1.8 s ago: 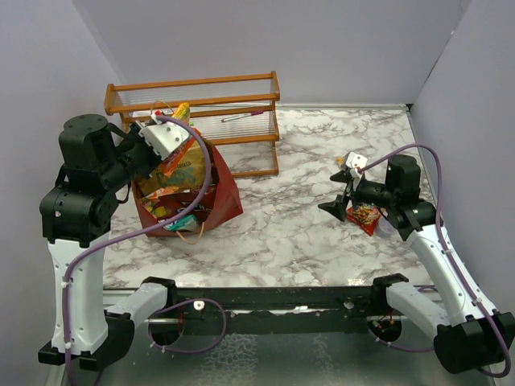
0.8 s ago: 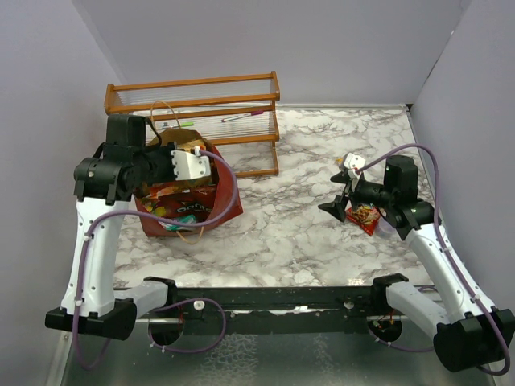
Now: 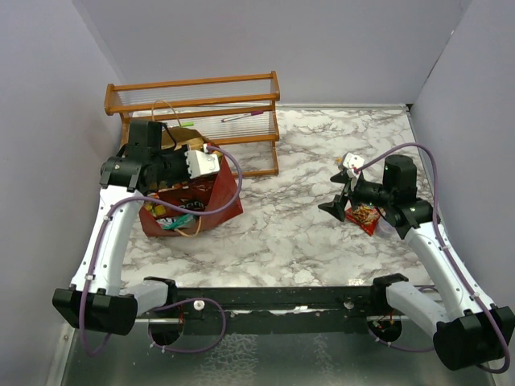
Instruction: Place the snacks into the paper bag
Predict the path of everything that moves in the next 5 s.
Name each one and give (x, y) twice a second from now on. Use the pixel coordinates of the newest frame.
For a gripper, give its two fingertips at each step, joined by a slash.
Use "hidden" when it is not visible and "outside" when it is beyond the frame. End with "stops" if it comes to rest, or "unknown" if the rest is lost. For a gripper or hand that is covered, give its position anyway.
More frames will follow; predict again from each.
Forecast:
red snack packet: (364, 218) (364, 218) (364, 218) (364, 218) (364, 218) (364, 218) (364, 218) (362, 218) (354, 213) (338, 200) (324, 182)
robot's left gripper: (194, 168)/(194, 169) (188, 168)/(189, 173) (183, 165)/(186, 176) (183, 154)/(192, 174) (180, 138)/(195, 162) (180, 140)/(195, 165) (180, 140)/(195, 165) (185, 133)/(202, 157) (188, 125)/(207, 149) (206, 132)/(219, 153) (256, 149)/(262, 172)
robot's right gripper: (319, 205)/(330, 179) (319, 205)/(330, 179) (319, 205)/(330, 179) (319, 204)/(332, 179) (334, 204)/(351, 185) (355, 221)/(372, 204) (361, 225)/(373, 212) (365, 220)/(368, 217) (362, 218)/(363, 216) (344, 205)/(345, 204) (326, 196)/(326, 195)

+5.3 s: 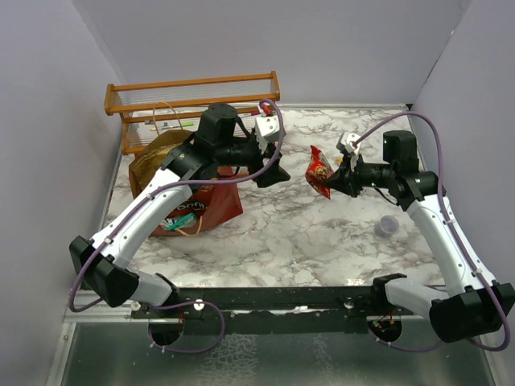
red snack packet: (319, 171) (318, 167) (317, 169) (314, 170) (303, 171) (267, 161) (200, 139) (166, 154) (164, 175) (163, 180) (161, 181)
robot's left gripper: (283, 157)/(290, 176) (304, 158)/(313, 171) (313, 166)/(317, 171) (315, 168)/(316, 169) (304, 166)/(305, 167) (265, 152)/(266, 152) (200, 130)/(201, 131) (163, 148)/(163, 149) (165, 163)/(166, 163) (164, 167)/(167, 169) (167, 160)/(176, 164)
robot's right gripper: (324, 183)/(324, 182) (320, 179)/(321, 177) (321, 181)/(322, 180) (322, 183)/(323, 181) (322, 196)/(331, 180) (322, 205)/(333, 186) (323, 204)/(336, 185) stops

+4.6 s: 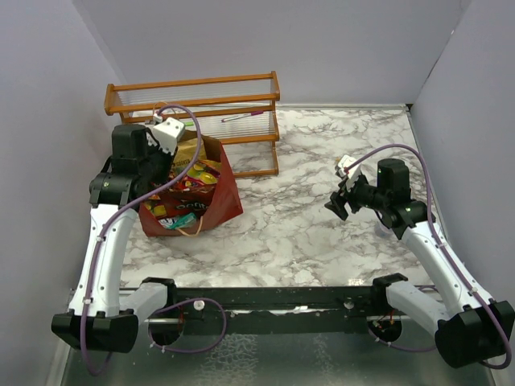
yellow M&M's packet: (351, 171) (351, 171) (351, 171) (351, 171) (351, 171) (351, 171) (351, 171) (351, 172) (347, 169) (331, 166) (327, 178)
robot's left gripper: (164, 164)/(169, 167) (169, 160)/(178, 165) (165, 150)/(189, 167) (160, 141)/(188, 162) (159, 139)/(188, 161) (160, 140)/(188, 162) (162, 140)/(189, 163) (170, 136)/(199, 157) (187, 135)/(211, 155) (232, 143)/(248, 163) (284, 152)/(295, 170)
robot's right gripper: (325, 204)/(338, 185) (325, 205)/(338, 186) (330, 198)/(346, 181) (340, 190)/(359, 176) (344, 177)/(363, 163) (346, 178)/(363, 168) (344, 181)/(358, 172) (348, 181)/(353, 177) (347, 175)/(351, 172) (331, 176)/(334, 171) (325, 192)/(328, 186)

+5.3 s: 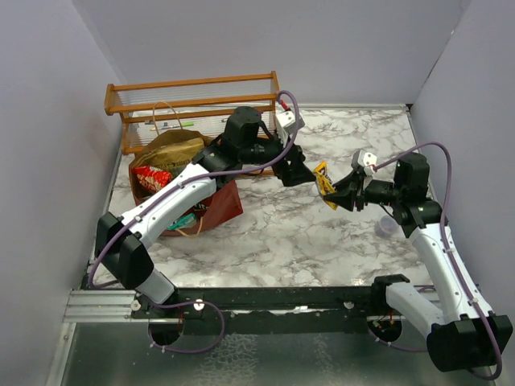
yellow M&M's packet: (325, 186) (326, 187) (322, 189) (304, 183) (283, 168) (224, 156) (199, 164) (202, 172) (204, 176) (203, 182) (202, 183)
robot's left gripper: (306, 159)/(316, 177) (316, 164)/(324, 174) (320, 171)/(321, 171) (313, 169)/(313, 169) (281, 153)/(282, 153) (222, 135)/(222, 135) (195, 137)/(196, 138) (200, 152)/(200, 152) (205, 162)/(205, 162) (195, 178)/(196, 179) (183, 171)/(198, 182)

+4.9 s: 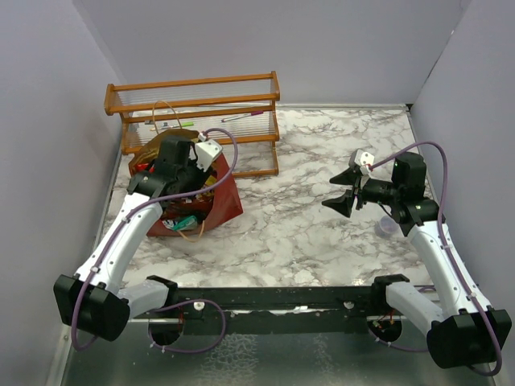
robot's left gripper: (185, 176)/(197, 185) (171, 154)/(195, 167) (135, 148)/(170, 153) (119, 150)/(157, 150) (117, 150)/(156, 151) (116, 149)/(154, 152) (116, 151)/(155, 152) stops
robot's right gripper: (323, 201)/(330, 180) (323, 200)/(331, 179) (331, 185)/(353, 166) (344, 169)/(372, 155) (349, 165)/(380, 152) (353, 164)/(384, 152) (354, 163)/(385, 151) (352, 164)/(383, 151) (351, 165)/(381, 151) (354, 157)/(385, 142) (362, 151)/(397, 134)

